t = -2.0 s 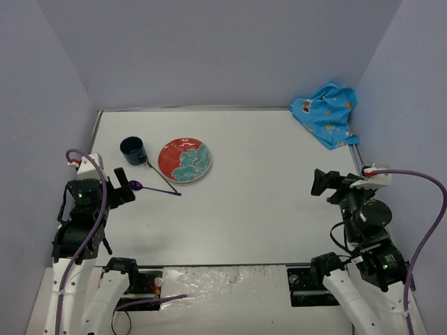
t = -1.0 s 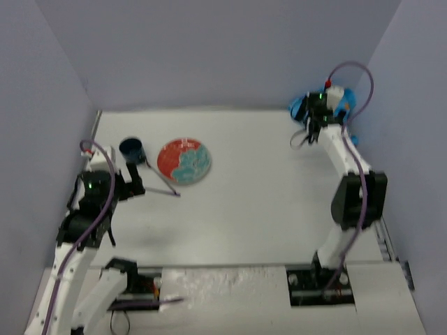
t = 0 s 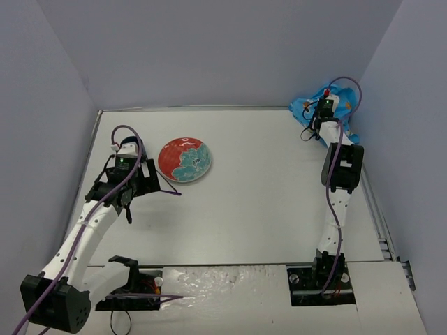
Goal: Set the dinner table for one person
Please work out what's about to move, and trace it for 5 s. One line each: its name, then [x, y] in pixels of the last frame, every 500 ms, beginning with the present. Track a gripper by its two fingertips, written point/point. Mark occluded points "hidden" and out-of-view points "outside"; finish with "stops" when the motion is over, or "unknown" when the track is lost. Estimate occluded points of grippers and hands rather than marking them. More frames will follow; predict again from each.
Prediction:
blue patterned cloth placemat: [327, 114] [304, 141] [282, 163] [284, 163] [284, 163] [283, 163] [277, 162] stops
robot's left gripper: [129, 189]/[154, 184] [137, 175]/[158, 172] [143, 173]/[167, 170] [160, 175]/[183, 174] [169, 179]/[192, 179] [175, 183]/[198, 183] [194, 184]/[216, 186] [231, 191]/[249, 193] [241, 192]/[252, 194] [238, 183]/[238, 183] [209, 155]/[224, 159]
robot's right gripper: [314, 126]/[316, 126] [283, 140]/[283, 140] [259, 162]/[275, 164] [311, 165]/[328, 176] [311, 175]/[328, 188] [313, 178]/[324, 186] [306, 179]/[306, 179] [309, 154]/[309, 154] [309, 159]/[309, 159] [311, 164]/[311, 164] [310, 176]/[310, 176]

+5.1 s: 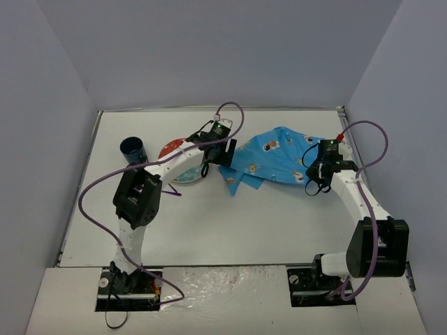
blue patterned cloth placemat: [275, 159] [275, 159] [275, 159] [274, 156] [259, 147] [266, 150] [270, 118] [278, 154] [276, 167] [276, 166] [277, 161]
robot's left gripper: [210, 158]/[227, 162] [224, 187]/[241, 191] [230, 193]/[238, 194] [228, 185]/[228, 185] [198, 122]/[198, 122] [190, 110]/[190, 110] [203, 86]/[203, 86] [212, 170]/[212, 170] [204, 187]/[225, 193] [218, 167]/[239, 172] [226, 172]/[246, 175]
robot's right gripper: [310, 176]/[310, 176] [310, 177]/[310, 177] [310, 177]/[310, 177] [312, 170]/[312, 170] [348, 132]/[348, 132] [352, 126]/[352, 126] [352, 101]/[352, 101] [338, 173]/[338, 173] [330, 170]/[345, 182] [315, 172]/[329, 181] [312, 160]/[326, 168]

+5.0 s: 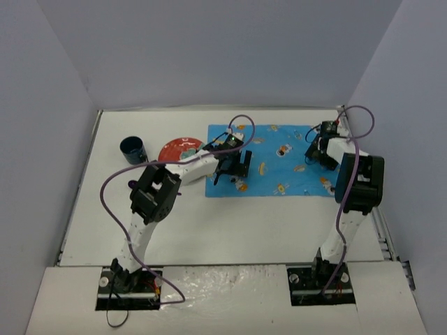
blue patterned cloth placemat: [277, 161] [277, 157] [277, 157] [277, 156] [278, 155] [280, 153] [281, 150] stops
robot's left gripper: [226, 172]/[246, 175] [235, 158]/[254, 159] [226, 152]/[246, 154] [185, 146]/[209, 147] [163, 180]/[187, 181] [161, 176]/[185, 176] [160, 175]/[183, 175] [157, 175]/[180, 174] [157, 175]/[180, 174] [155, 175]/[178, 174] [153, 175]/[176, 174]
robot's right gripper: [312, 160]/[326, 168] [319, 145]/[333, 153] [314, 140]/[330, 147] [274, 151]/[295, 154] [275, 155]/[295, 157] [278, 146]/[298, 147] [278, 143]/[297, 145] [242, 150]/[263, 149] [232, 163]/[253, 162] [229, 160]/[250, 160] [229, 155]/[249, 156]

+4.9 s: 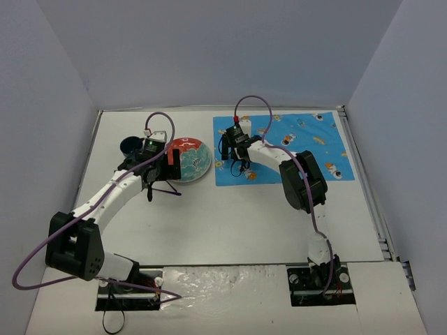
red and teal plate: [184, 161] [184, 161] [184, 161] [184, 161] [184, 161] [184, 161] [182, 160] [186, 157] [213, 145] [264, 132] [279, 134]
robot's left gripper: [153, 175]/[177, 174] [152, 175]/[176, 173] [152, 175]/[176, 173] [140, 162]/[166, 160] [129, 185]/[155, 182] [128, 183]/[154, 181] stops
robot's right gripper: [228, 157]/[249, 157] [228, 151]/[248, 151] [225, 151]/[245, 150] [208, 139]/[230, 140] [192, 170]/[209, 174] [190, 166]/[203, 174] [192, 164]/[198, 169] [199, 164]/[199, 164] [225, 153]/[226, 153] [280, 135]/[280, 135] [296, 141]/[296, 141]

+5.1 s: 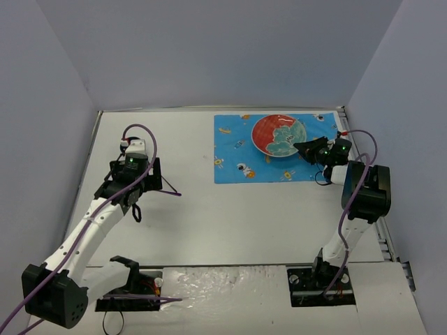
dark blue mug: [133, 151] [133, 151] [133, 151] [133, 151] [133, 151] hidden [133, 151] [133, 151] [133, 151] [140, 147] [164, 143]
robot's left gripper: [127, 182]/[153, 180] [127, 182]/[154, 180] [128, 182]/[154, 180] [128, 182]/[154, 180] [130, 183]/[155, 181] [115, 145]/[141, 139] [101, 143]/[123, 138] [115, 145]/[131, 145] [123, 146]/[130, 146] [127, 146]/[127, 146] [147, 137]/[147, 137]
robot's right gripper: [294, 144]/[294, 145] [294, 148]/[294, 148] [296, 146]/[297, 147] [297, 151]/[297, 151] [300, 143]/[307, 156] [281, 141]/[300, 150] [249, 157]/[269, 159] [246, 160]/[265, 160] [243, 163]/[262, 162] [230, 166]/[249, 161] [199, 157]/[216, 143]

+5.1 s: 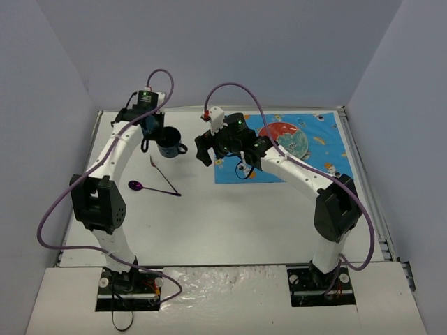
dark blue mug: [170, 142] [182, 148] [184, 147] [185, 147] [186, 148] [192, 152] [238, 140] [306, 113] [321, 111] [330, 110] [328, 111]
robot's left gripper: [157, 139]/[158, 139] [172, 146]/[172, 146] [174, 144]/[174, 144] [174, 143]/[174, 143] [175, 145]/[175, 145] [170, 143]/[181, 144] [143, 150]/[165, 148] [143, 171]/[167, 169] [144, 176]/[167, 175] stops
robot's right gripper: [196, 156]/[212, 142] [193, 162]/[206, 149] [194, 163]/[203, 153] [193, 158]/[200, 151] [195, 157]/[198, 154] [200, 160]/[201, 158] [232, 156]/[233, 155] [308, 123]/[309, 123] [326, 131]/[327, 131] [331, 117]/[332, 117] [328, 122]/[329, 122]

